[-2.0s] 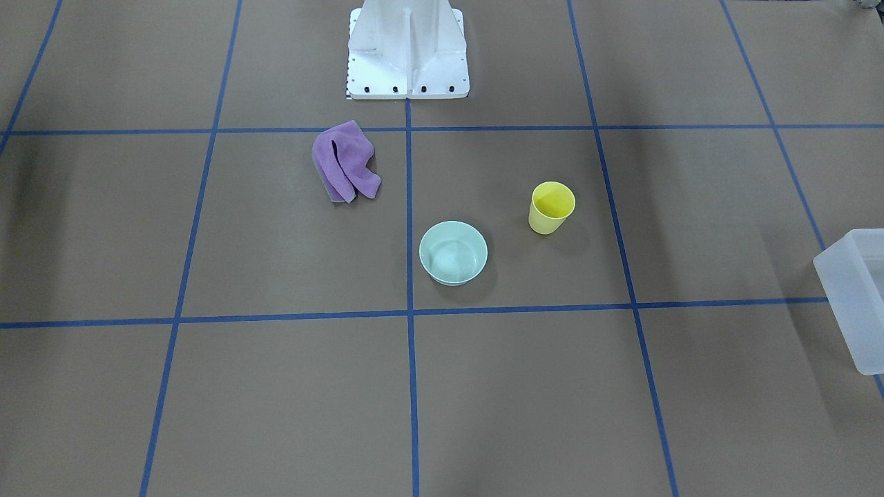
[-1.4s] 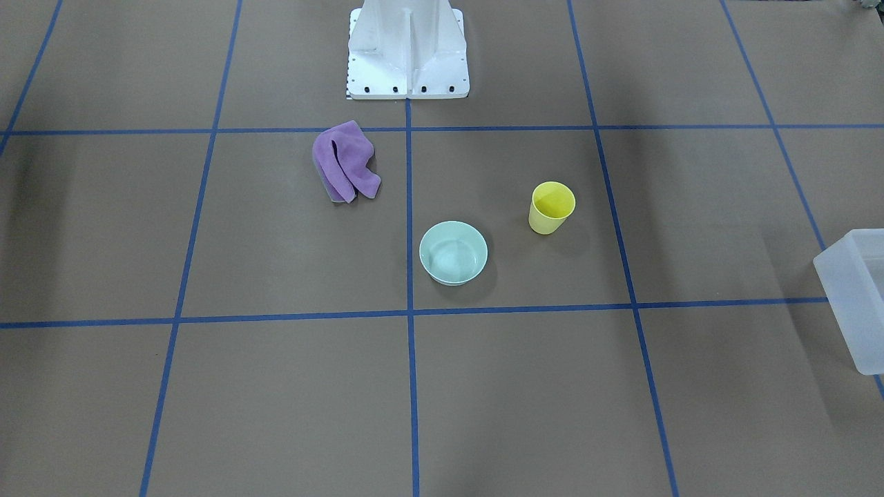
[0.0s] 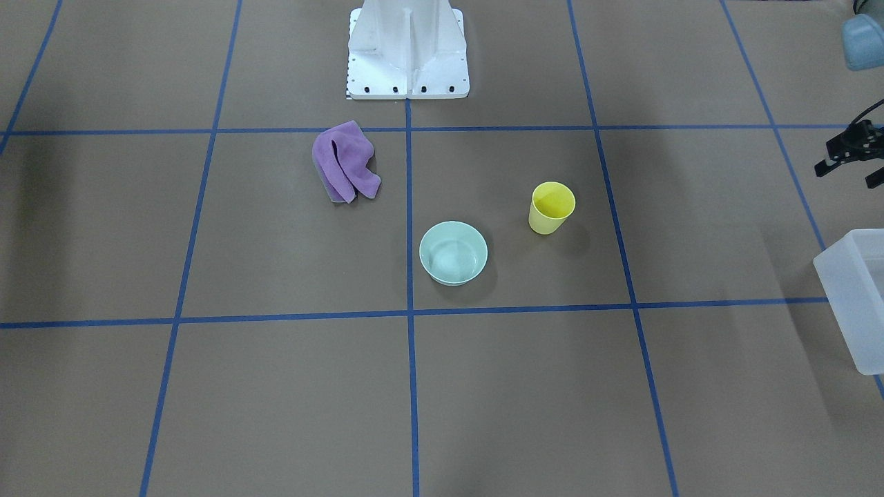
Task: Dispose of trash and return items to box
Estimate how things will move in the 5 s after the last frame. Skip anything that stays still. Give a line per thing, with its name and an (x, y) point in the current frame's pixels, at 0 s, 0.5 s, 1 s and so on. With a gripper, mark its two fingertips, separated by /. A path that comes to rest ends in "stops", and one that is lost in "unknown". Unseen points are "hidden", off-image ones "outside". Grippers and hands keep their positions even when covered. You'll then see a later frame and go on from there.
yellow cup: (551, 207) (551, 207) (551, 207) (551, 207) (552, 208) (568, 217) (585, 226) (674, 244) (819, 269) (879, 294) hidden
robot's left gripper: (865, 185)/(818, 174) (724, 184)/(678, 182) (599, 174)/(551, 176) (557, 183)/(508, 186) (547, 203)/(500, 206) (535, 206)/(503, 208) (541, 216)/(539, 216) (650, 230)/(649, 230) (811, 258)/(810, 258) outside outside
robot's right gripper: outside outside outside outside outside outside (22, 222)/outside (184, 215)/(134, 216) (308, 170)/(261, 169) (351, 145)/(306, 143) (350, 146)/(315, 145)

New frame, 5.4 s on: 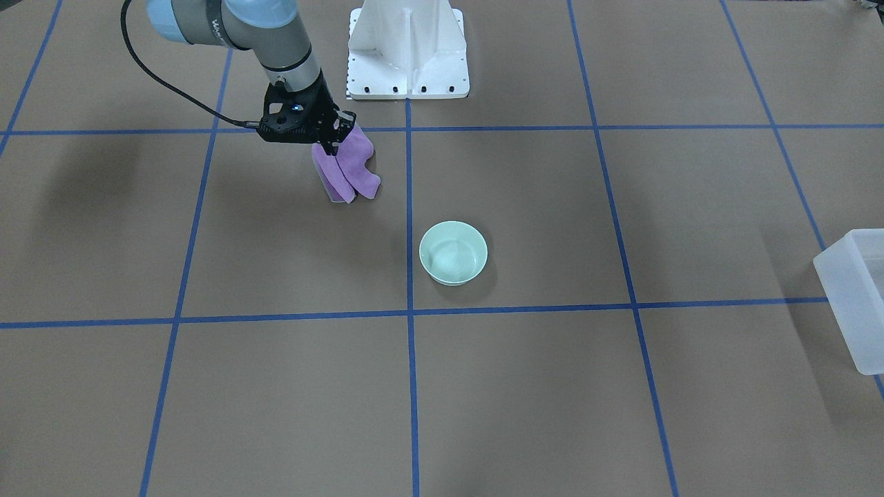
purple cloth: (345, 162) (313, 155) (246, 147) (156, 139) (66, 130) hidden hidden hidden hidden hidden hidden
robot's left gripper: outside outside outside outside outside outside outside outside/(833, 289) (690, 272)/(636, 279) (570, 256)/(519, 263) (530, 244)/(482, 249)
robot's right gripper: (335, 151)/(328, 151) (312, 142)/(310, 142) (215, 112)/(214, 112) (119, 105)/(117, 105) (17, 96)/(15, 96) outside outside outside outside outside outside

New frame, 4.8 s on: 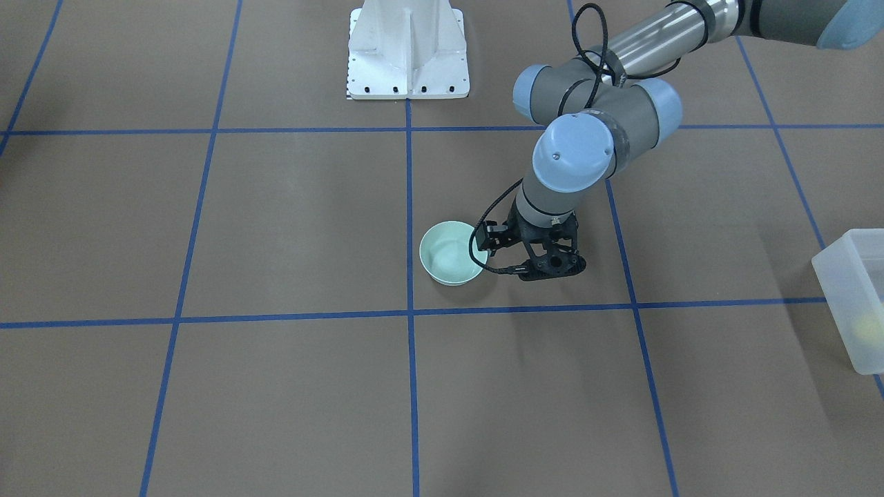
mint green bowl: (453, 253) (453, 253) (453, 253) (460, 255) (585, 262) (783, 274) hidden hidden hidden hidden hidden
robot's left gripper: (541, 246)/(492, 251) (518, 249)/(473, 252) (490, 253)/(470, 255) (475, 254)/(474, 254) (577, 257)/(575, 257) (809, 281)/(808, 281) outside outside outside outside outside

